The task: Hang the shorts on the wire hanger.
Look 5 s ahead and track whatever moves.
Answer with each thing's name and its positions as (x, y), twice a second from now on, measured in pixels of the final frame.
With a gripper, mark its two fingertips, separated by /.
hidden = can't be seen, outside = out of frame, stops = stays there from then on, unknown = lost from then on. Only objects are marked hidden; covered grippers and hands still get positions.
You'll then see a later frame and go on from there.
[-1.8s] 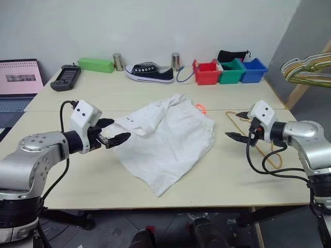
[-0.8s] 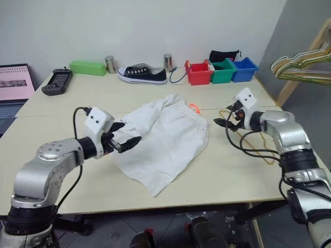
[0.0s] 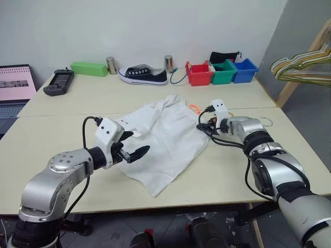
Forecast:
white shorts with orange drawstring: (158, 141) (159, 141) (170, 145) (167, 152) (165, 152) (164, 153) (162, 153) (153, 145) (146, 144) (156, 141) (163, 140)
yellow wire hanger: (251, 134) (251, 134) (257, 136) (254, 135) (253, 135) (253, 135) (249, 133) (242, 132) (236, 130) (245, 132) (255, 136)
left gripper: (151, 147)/(134, 133) (149, 146)/(133, 133) (148, 149)/(132, 136) (148, 150)/(132, 136) (139, 151)/(125, 139) (131, 153)/(117, 142) (127, 151)/(116, 143) (118, 133)/(114, 130) (116, 133)/(112, 128) (112, 162)/(105, 145) (123, 174)/(117, 153)
right gripper: (196, 127)/(207, 122) (202, 124)/(205, 121) (219, 135)/(220, 133) (216, 150)/(217, 148) (203, 156)/(202, 143) (189, 162)/(188, 137) (186, 159)/(187, 133) (187, 156)/(189, 131) (188, 154)/(190, 129) (194, 163)/(193, 140) (203, 172)/(198, 150)

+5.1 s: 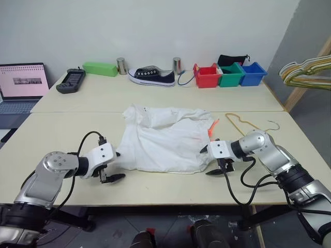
white shorts with orange drawstring: (164, 139) (163, 141) (162, 141) (160, 125) (158, 73) (155, 94) (156, 124) (160, 139) (162, 146) (160, 150) (156, 151)
yellow wire hanger: (257, 137) (254, 137) (252, 136) (253, 136) (252, 135) (249, 134) (251, 135) (254, 136) (253, 136) (253, 136) (249, 134)
left gripper: (126, 175)/(121, 154) (128, 173)/(125, 160) (127, 170)/(126, 165) (119, 139)/(118, 136) (105, 38)/(104, 36) (107, 96)/(106, 94) (107, 156)/(107, 154) (103, 176)/(102, 173) (101, 186)/(102, 180) (113, 184)/(115, 164) (160, 161)/(156, 135)
right gripper: (205, 174)/(200, 152) (203, 166)/(200, 154) (201, 161)/(200, 155) (205, 131)/(205, 128) (202, 46)/(203, 42) (192, 88)/(193, 85) (189, 142)/(189, 138) (194, 171)/(194, 167) (197, 187)/(196, 180) (201, 189)/(199, 170) (225, 160)/(233, 145)

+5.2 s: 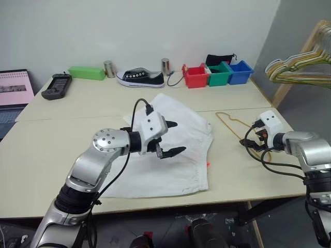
white shorts with orange drawstring: (154, 152) (147, 154) (144, 155) (145, 155) (144, 155) (143, 156) (141, 156) stops
yellow wire hanger: (247, 133) (238, 131) (237, 131) (239, 129) (222, 116) (193, 101) (178, 100) (174, 100) (174, 100) (178, 98) (187, 94)
left gripper: (187, 148)/(178, 124) (188, 153)/(180, 129) (187, 154)/(179, 129) (183, 149)/(175, 125) (165, 118)/(153, 98) (154, 100)/(143, 82) (153, 117)/(149, 98) (154, 124)/(153, 111) (153, 118)/(153, 115) (155, 111)/(154, 108) (158, 97)/(158, 94)
right gripper: (239, 142)/(254, 134) (246, 143)/(260, 138) (248, 144)/(258, 141) (249, 143)/(251, 141) (242, 124)/(243, 122) (221, 102)/(222, 100) (209, 96)/(209, 94) (205, 94)/(205, 92) (205, 94)/(206, 91) (209, 100)/(210, 91) (215, 115)/(220, 91)

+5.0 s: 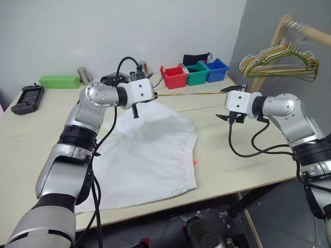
white shorts with orange drawstring: (139, 157) (139, 157) (139, 157) (139, 157) (140, 156) (142, 156) (143, 155) (144, 155) (145, 155) (148, 154) (151, 153)
yellow wire hanger: (187, 94) (195, 103) (194, 103) (196, 102) (209, 113) (233, 136) (240, 171) (238, 176) (231, 176) (222, 170) (218, 159)
left gripper: (158, 97)/(158, 94) (167, 99)/(167, 97) (166, 101)/(166, 97) (167, 101)/(165, 90) (169, 104)/(160, 77) (171, 148)/(161, 126) (172, 166)/(162, 144) (171, 168)/(161, 145) (170, 168)/(161, 146) (170, 167)/(160, 144) (170, 165)/(161, 142)
right gripper: (215, 115)/(220, 91) (218, 109)/(223, 88) (222, 105)/(223, 96) (224, 107)/(224, 104) (234, 129)/(235, 127) (248, 169)/(249, 167) (255, 213)/(255, 211) (252, 219)/(253, 216) (243, 219)/(243, 217) (228, 210)/(229, 207) (220, 195)/(221, 193)

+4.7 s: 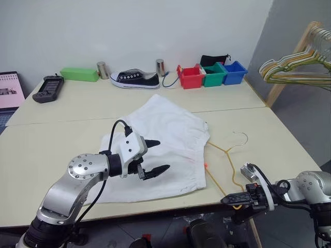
white shorts with orange drawstring: (151, 154) (152, 152) (153, 151) (154, 150) (151, 149) (146, 147) (141, 149) (137, 151) (136, 151) (134, 152) (133, 152)
yellow wire hanger: (218, 164) (218, 156) (220, 148) (222, 139) (204, 126) (181, 113) (170, 111) (167, 112) stops
left gripper: (170, 165)/(160, 143) (171, 165)/(161, 142) (171, 165)/(162, 142) (172, 165)/(163, 142) (163, 144)/(157, 118) (153, 117)/(149, 88) (148, 111)/(149, 83) (146, 116)/(152, 92) (147, 116)/(153, 94) (147, 116)/(152, 92) (146, 116)/(151, 92)
right gripper: (220, 202)/(221, 199) (220, 191)/(221, 189) (223, 182)/(224, 180) (227, 173)/(227, 171) (217, 154)/(218, 152) (206, 135)/(207, 132) (201, 124)/(202, 121) (198, 120)/(199, 117) stops

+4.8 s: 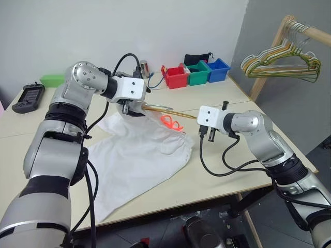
white shorts with orange drawstring: (133, 152) (133, 152) (132, 152) (132, 152) (132, 152) (132, 154) (131, 157) (132, 156) (134, 155) (140, 156) (144, 156)
yellow wire hanger: (165, 111) (165, 112) (165, 112) (165, 110) (165, 109) (165, 111) (161, 118) (160, 114) (156, 116) (154, 121) (154, 120)
left gripper: (146, 115)/(151, 91) (145, 116)/(150, 93) (145, 116)/(149, 96) (143, 111)/(145, 104) (144, 109)/(145, 106) (143, 113)/(144, 110) (137, 121)/(138, 117) (134, 120)/(135, 116) (132, 122)/(133, 119) (132, 126)/(132, 124) (131, 126)/(131, 123)
right gripper: (199, 120)/(199, 117) (198, 120)/(199, 118) (198, 121)/(199, 118) (198, 120)/(199, 118) (198, 122)/(200, 116) (198, 133)/(205, 114) (199, 141)/(209, 125) (179, 148)/(190, 143) (184, 144)/(187, 141) (191, 138)/(193, 136) (194, 134)/(196, 132)

